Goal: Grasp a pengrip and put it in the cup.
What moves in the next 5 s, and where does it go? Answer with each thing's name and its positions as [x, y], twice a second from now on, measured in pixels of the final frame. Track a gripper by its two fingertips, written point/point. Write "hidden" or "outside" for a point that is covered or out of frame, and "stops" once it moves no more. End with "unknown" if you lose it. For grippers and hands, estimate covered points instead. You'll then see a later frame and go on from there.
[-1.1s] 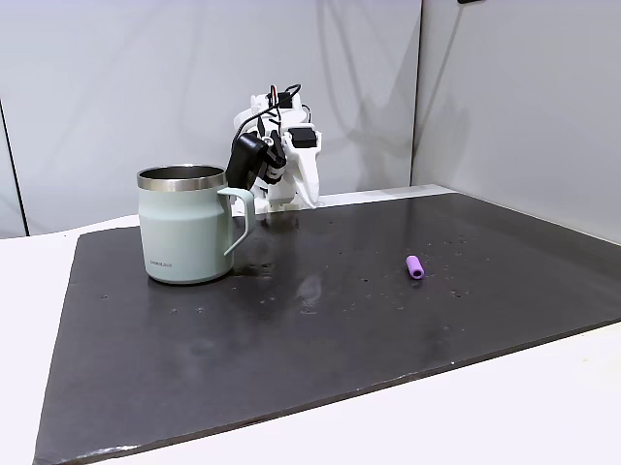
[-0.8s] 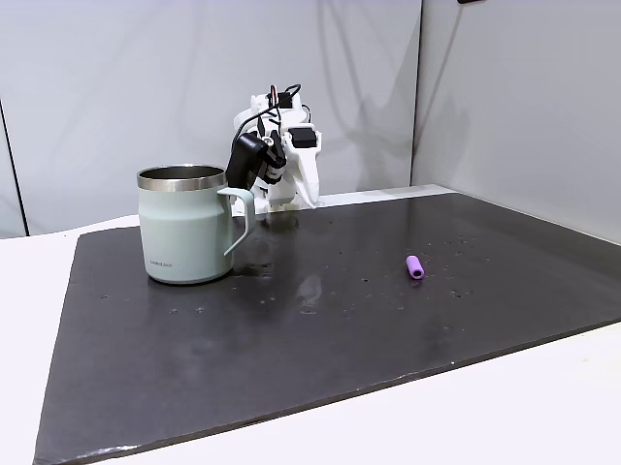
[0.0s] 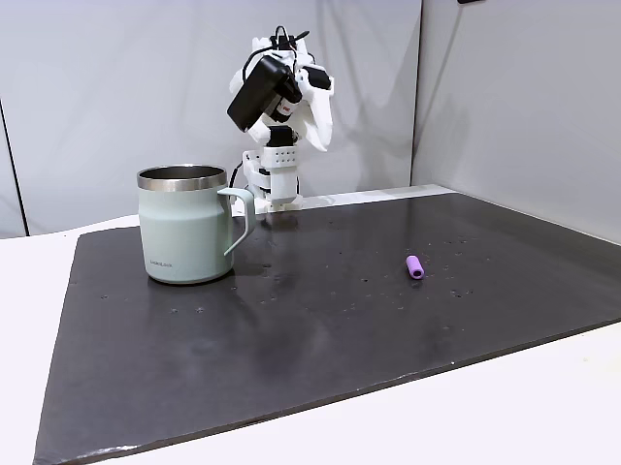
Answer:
purple pen grip: [415, 267] [415, 267] [415, 267] [415, 267] [415, 267] [380, 241] [321, 198] [261, 154] hidden hidden hidden
white robot gripper: [324, 151]/[327, 145] [330, 152]/[336, 146] [354, 192]/[386, 179] [385, 244]/[424, 236] [400, 266]/[433, 262] [370, 244]/[395, 241] [313, 199]/[331, 198] [255, 154]/[267, 155] [219, 136]/[232, 134] [197, 136]/[217, 128] [183, 136]/[208, 124]

